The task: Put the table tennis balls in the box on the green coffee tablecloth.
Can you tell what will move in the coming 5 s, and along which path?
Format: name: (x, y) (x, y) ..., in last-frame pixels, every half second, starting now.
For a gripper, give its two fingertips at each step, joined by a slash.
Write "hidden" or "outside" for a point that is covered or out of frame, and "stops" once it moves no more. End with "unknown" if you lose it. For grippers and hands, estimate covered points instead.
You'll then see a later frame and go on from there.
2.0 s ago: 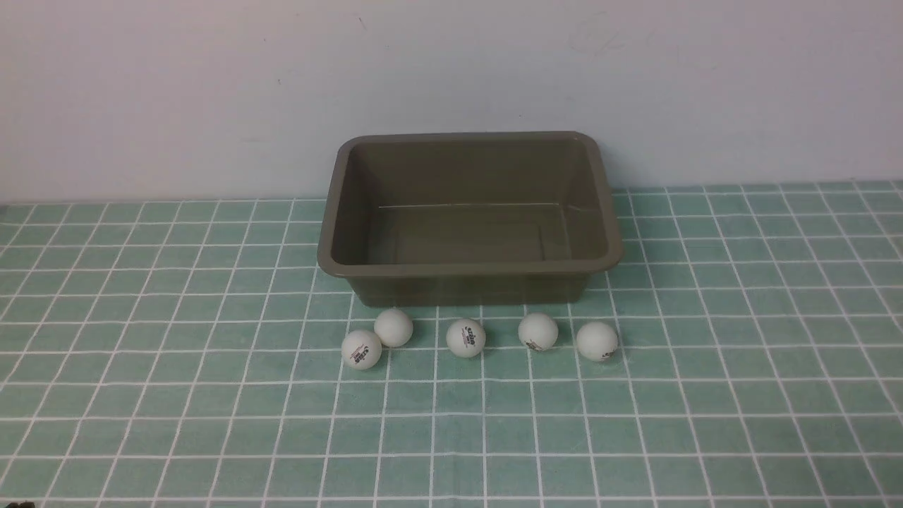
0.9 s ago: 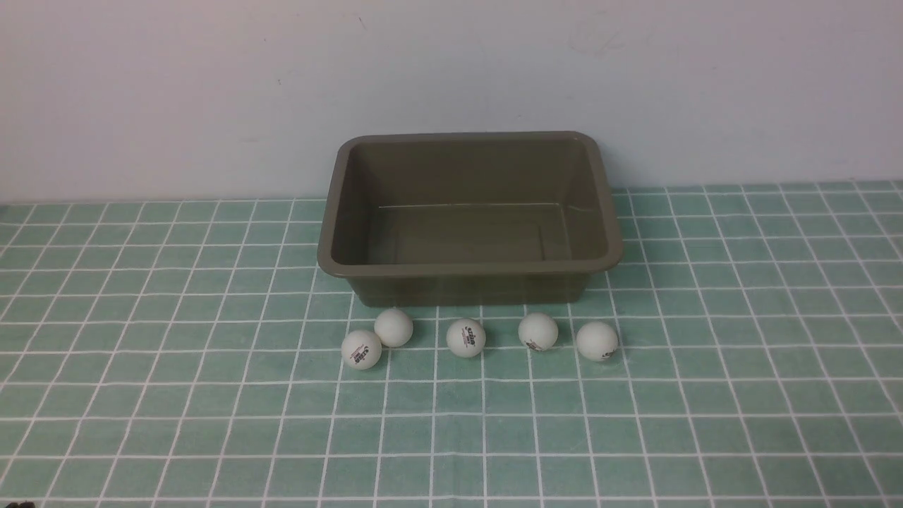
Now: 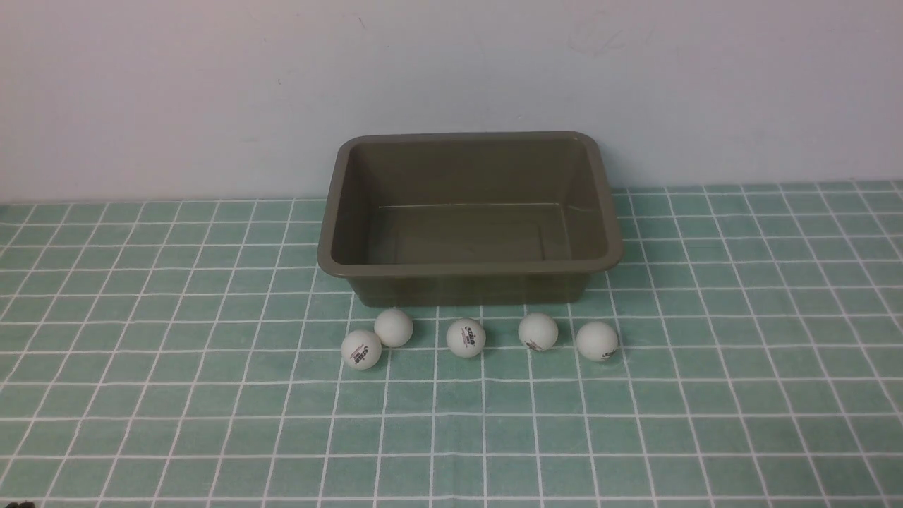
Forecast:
robot's left gripper: outside outside outside outside outside (6, 448)/(6, 448) (1, 441)/(1, 441) (32, 447)/(32, 447) (93, 446)/(94, 446) (165, 397)/(167, 397) (165, 324)/(215, 339)

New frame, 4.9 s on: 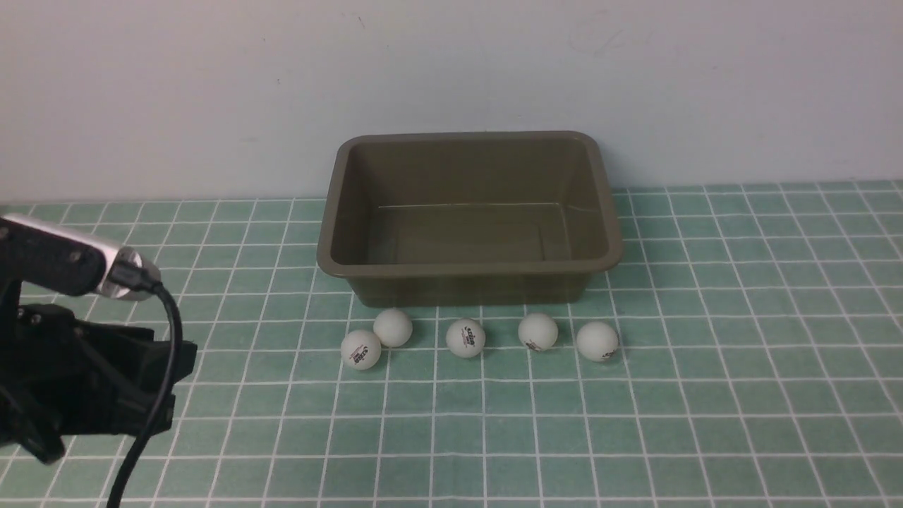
white table tennis ball: (361, 350) (363, 349) (364, 349) (365, 347) (364, 343) (364, 341) hidden hidden (402, 240) (404, 248) (408, 262)
white table tennis ball: (394, 327) (395, 327) (397, 326) (404, 324) (428, 315) stops
robot's left gripper: (156, 326)/(203, 341) (311, 313)/(342, 335) (352, 332)/(376, 345) (352, 335)/(375, 349) (348, 326)/(377, 344) (350, 339)/(379, 355) (354, 344)/(379, 358) (360, 332)/(384, 347) (377, 301)/(402, 315) (383, 191)/(409, 207) (389, 191)/(420, 208)

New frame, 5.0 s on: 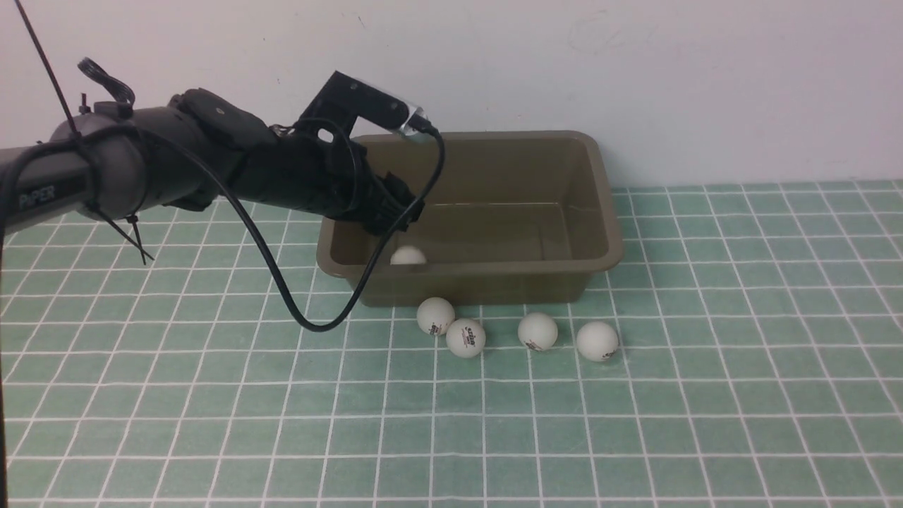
white table tennis ball: (408, 262) (439, 274) hidden hidden hidden hidden hidden hidden hidden hidden (431, 274)
robot's left gripper: (389, 191)/(420, 208) (378, 207)/(411, 225) (403, 302)/(437, 329) (448, 328)/(485, 352) (471, 320)/(505, 344) (468, 325)/(500, 351) (465, 324)/(496, 352) (465, 333)/(495, 360) (465, 342)/(490, 364) (487, 295)/(512, 321) (471, 184)/(498, 207)

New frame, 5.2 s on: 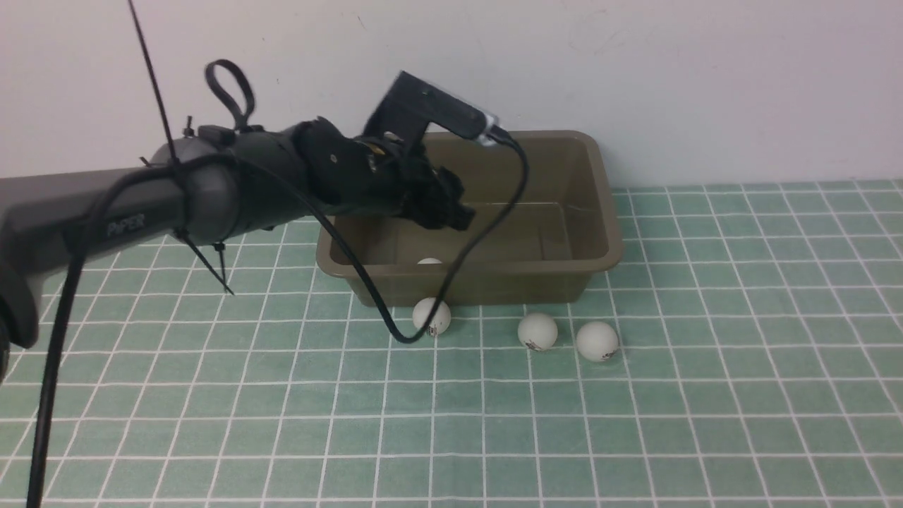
robot's left gripper: (429, 175)/(459, 191) (427, 192)/(468, 214) (398, 197)/(431, 219) (373, 347)/(401, 365) (418, 324)/(450, 337) (397, 323)/(451, 342) (388, 329)/(443, 344) (406, 314)/(462, 331) (403, 328)/(456, 346) (410, 326)/(463, 344) (418, 318)/(470, 338)

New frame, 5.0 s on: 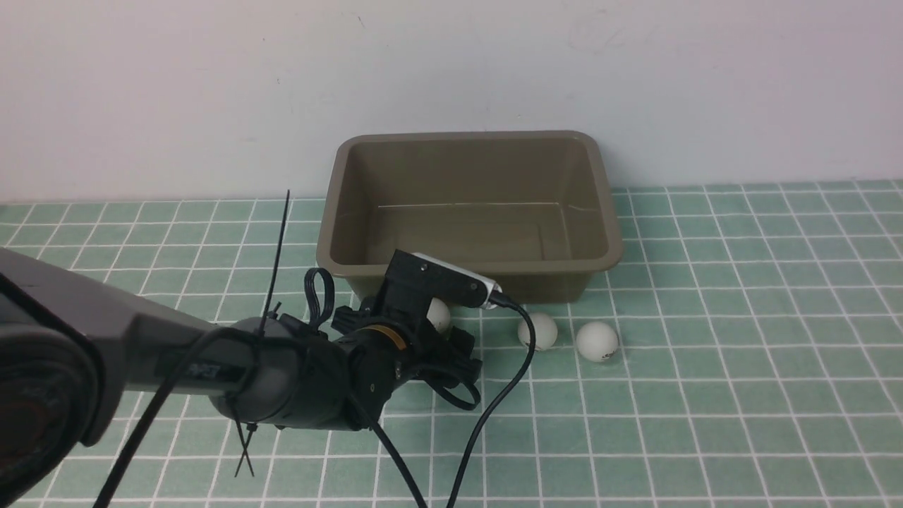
white table tennis ball: (432, 316) (431, 313) (436, 310) (453, 304) (482, 297) (468, 249) (426, 230) (516, 270) hidden hidden hidden
robot's left gripper: (418, 318)/(470, 338) (416, 313)/(468, 332) (426, 316)/(457, 327) (442, 308)/(473, 321) (479, 308)/(512, 325) (465, 206)/(500, 224) (425, 206)/(467, 231) (393, 215)/(434, 237) (319, 246)/(362, 277) (151, 207)/(207, 235) (152, 205)/(208, 231)
robot's right gripper: outside outside outside outside outside outside outside outside outside (850, 396)/outside (695, 294)/(733, 272)

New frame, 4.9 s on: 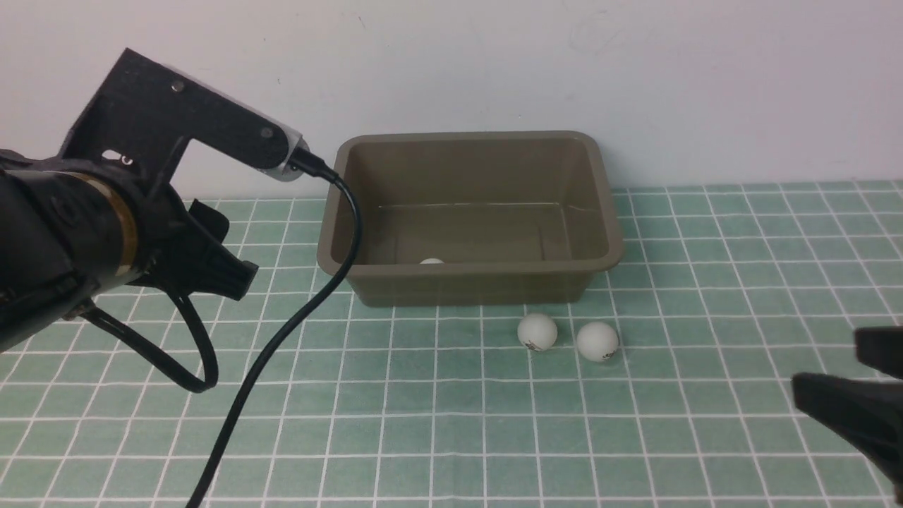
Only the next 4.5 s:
white table tennis ball: hidden hidden hidden hidden hidden hidden (557, 274) hidden (502, 271) (489, 272)
white table tennis ball: (597, 340) (597, 340) (597, 340) (597, 340) (596, 294) (574, 185) (502, 247) (395, 207) (406, 203) (435, 205)
robot's right gripper: (735, 302)/(774, 278) (616, 308)/(652, 294) (581, 327)/(614, 312) (605, 320)/(632, 308) (549, 188)/(574, 177) (551, 152)/(589, 132) (716, 47)/(776, 19) (662, 310)/(713, 290) (563, 324)/(611, 309) (520, 331)/(567, 318)

